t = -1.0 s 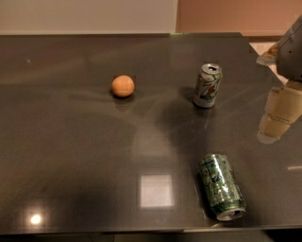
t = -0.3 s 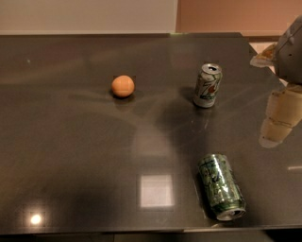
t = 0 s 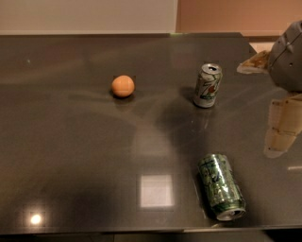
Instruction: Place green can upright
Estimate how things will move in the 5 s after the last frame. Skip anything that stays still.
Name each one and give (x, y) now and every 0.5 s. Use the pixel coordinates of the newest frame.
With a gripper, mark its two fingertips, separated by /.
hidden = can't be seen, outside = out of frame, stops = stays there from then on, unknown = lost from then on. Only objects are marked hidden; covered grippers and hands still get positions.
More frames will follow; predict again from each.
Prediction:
green soda can: (221, 187) (221, 187) (221, 187) (221, 187) (221, 187) (221, 187) (221, 187) (220, 186) (215, 184) (205, 177) (190, 173)
robot gripper: (238, 69)/(271, 155) (220, 87)/(279, 173) (204, 112)/(288, 191) (192, 141)/(295, 208) (185, 173)/(298, 219) (178, 193)/(285, 213) (173, 201)/(273, 207) (182, 200)/(258, 202) (193, 197)/(237, 197) (180, 188)/(225, 193) (161, 175)/(207, 192)

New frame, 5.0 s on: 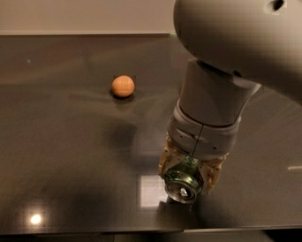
green soda can: (190, 173) (173, 168) (166, 164) (164, 159) (160, 152) (159, 148) stops
robot gripper: (161, 175)/(207, 192) (147, 163)/(185, 191) (142, 151)/(170, 186) (143, 142)/(163, 178) (145, 130)/(155, 167) (147, 125)/(151, 162) (150, 122)/(150, 158) (151, 123)/(150, 157) (153, 124)/(151, 156) stops

